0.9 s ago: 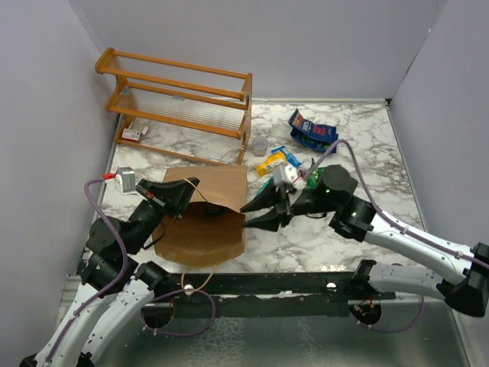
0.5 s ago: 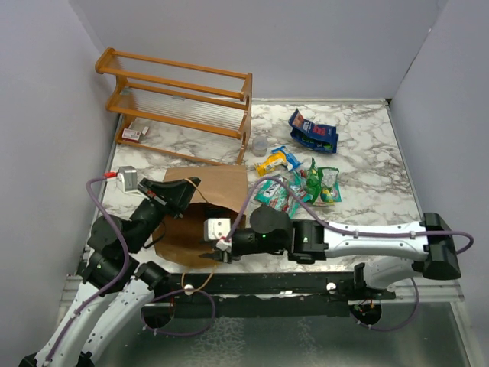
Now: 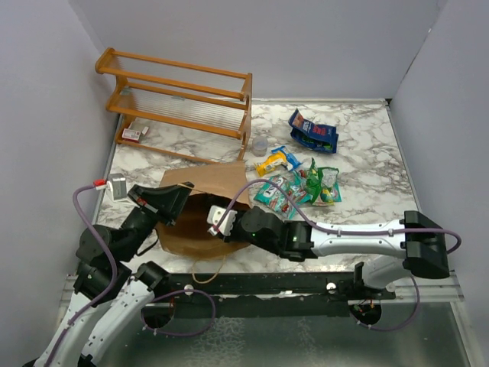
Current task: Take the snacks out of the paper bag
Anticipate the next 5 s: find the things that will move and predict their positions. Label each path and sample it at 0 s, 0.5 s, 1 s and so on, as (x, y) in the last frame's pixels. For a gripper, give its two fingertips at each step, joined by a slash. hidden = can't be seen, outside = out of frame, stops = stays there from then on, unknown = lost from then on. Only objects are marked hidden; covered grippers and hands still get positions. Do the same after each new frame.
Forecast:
brown paper bag: (203, 210) (213, 193) (223, 207) (221, 208) (220, 210) (219, 211) (218, 209) (218, 198) (226, 200) (224, 203) (220, 205)
blue candy packet: hidden (215, 190) (212, 205) (212, 207) hidden hidden hidden hidden hidden hidden hidden
robot's left gripper: (191, 182)/(191, 182) (204, 179)/(204, 179) (223, 162)/(223, 162) (226, 160)/(226, 160) (222, 163)/(222, 163) (223, 162)/(223, 162) (218, 152)/(218, 152) (233, 126)/(233, 126) (245, 159)/(245, 159) (229, 186)/(229, 186) (239, 176)/(239, 176)
robot's right gripper: (221, 221)/(223, 212) (235, 189)/(240, 181) (226, 211)/(229, 201) (217, 216)/(220, 202) (208, 213)/(212, 196) (207, 218)/(214, 198) (218, 215)/(227, 196) (213, 225)/(224, 201) (198, 222)/(213, 199) (204, 222)/(219, 199) (206, 222)/(221, 200)

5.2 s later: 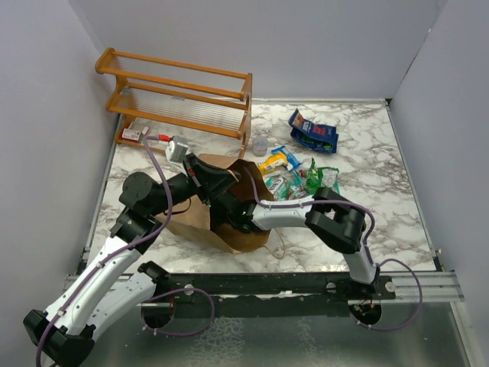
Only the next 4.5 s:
brown paper bag: (219, 204) (217, 202) (220, 200) (224, 194) (226, 192) (214, 196) (210, 197) (213, 195) (208, 194) (208, 194)
blue candy packet: hidden hidden hidden hidden (205, 196) (212, 186) (246, 162) (294, 133) (284, 158) (283, 165)
robot's left gripper: (240, 174)/(240, 174) (240, 173)/(240, 173) (228, 185)/(228, 185) (219, 183)/(219, 183) (208, 164)/(208, 164) (202, 155)/(202, 155) (198, 132)/(198, 132) (183, 141)/(184, 141) (168, 163)/(178, 154) (136, 146)/(162, 133)
robot's right gripper: (202, 222)/(217, 200) (191, 218)/(204, 200) (199, 206)/(203, 201) (209, 203)/(212, 198) (214, 215)/(216, 210) (217, 205)/(219, 201) (247, 175)/(250, 170) (288, 151)/(293, 148) (284, 171)/(289, 169) (275, 171)/(300, 164)

